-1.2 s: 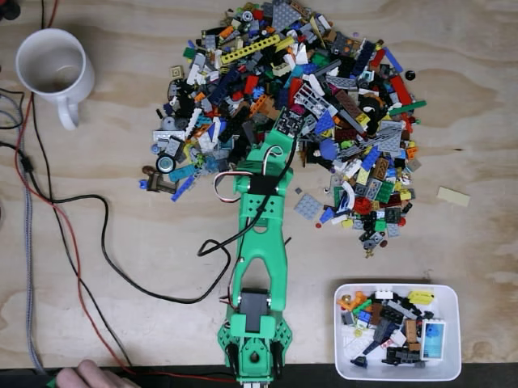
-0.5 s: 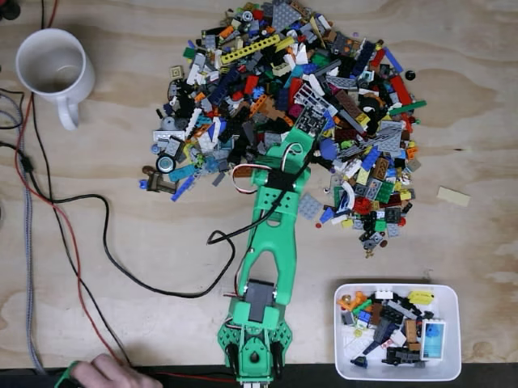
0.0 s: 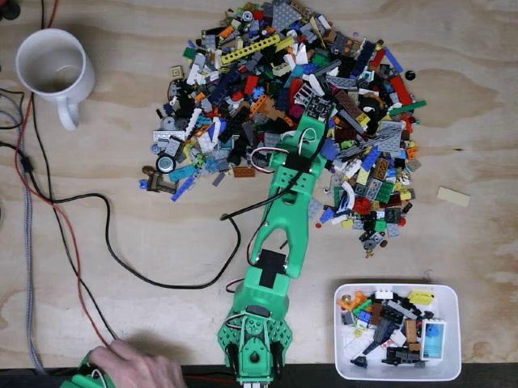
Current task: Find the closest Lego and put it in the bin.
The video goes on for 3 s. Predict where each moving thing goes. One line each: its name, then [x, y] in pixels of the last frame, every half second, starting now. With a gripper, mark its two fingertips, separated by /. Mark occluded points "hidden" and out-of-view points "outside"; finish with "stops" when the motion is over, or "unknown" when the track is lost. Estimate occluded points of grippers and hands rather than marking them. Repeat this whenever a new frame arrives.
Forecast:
gripper: [298, 168]/[305, 155] [302, 165]/[304, 159] [293, 160]/[295, 156] [295, 164]/[296, 160] [372, 230]/[376, 228] [390, 311]/[394, 311] [388, 320]/[403, 321]

